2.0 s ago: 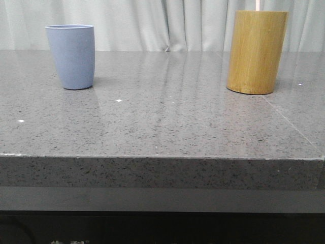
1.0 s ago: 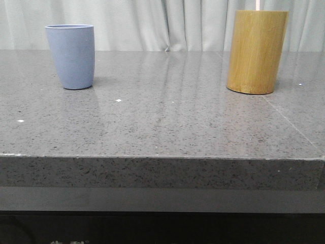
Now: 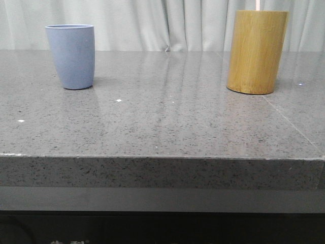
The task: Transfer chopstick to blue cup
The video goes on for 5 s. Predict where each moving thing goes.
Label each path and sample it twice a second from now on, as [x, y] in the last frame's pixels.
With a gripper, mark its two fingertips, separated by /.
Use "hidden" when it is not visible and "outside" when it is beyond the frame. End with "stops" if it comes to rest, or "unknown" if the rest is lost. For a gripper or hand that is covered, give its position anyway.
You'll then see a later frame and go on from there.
blue cup: [73, 56] [73, 56] [73, 56] [73, 56] [73, 56] [73, 56] [80, 44] [154, 40] [159, 52] [162, 55] [163, 56]
black gripper: outside outside outside [10, 0]/[49, 1] [29, 22]/[65, 24] [42, 40]/[55, 39] [52, 27]/[62, 27] [128, 22]/[137, 23] [136, 35]/[147, 36] [137, 37]/[156, 37] outside

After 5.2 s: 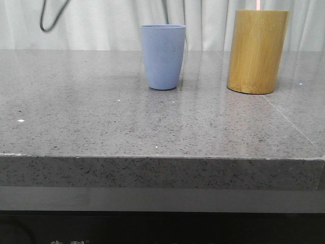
pink chopstick: [258, 9] [258, 9] [258, 9] [258, 9] [258, 9] [259, 8] [261, 6] hidden hidden [161, 14] [154, 15]

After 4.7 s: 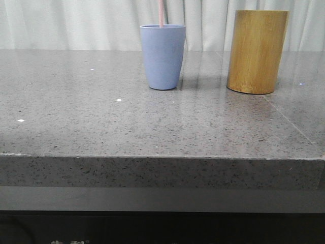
pink chopstick: [161, 14] [149, 16] [144, 17] stops

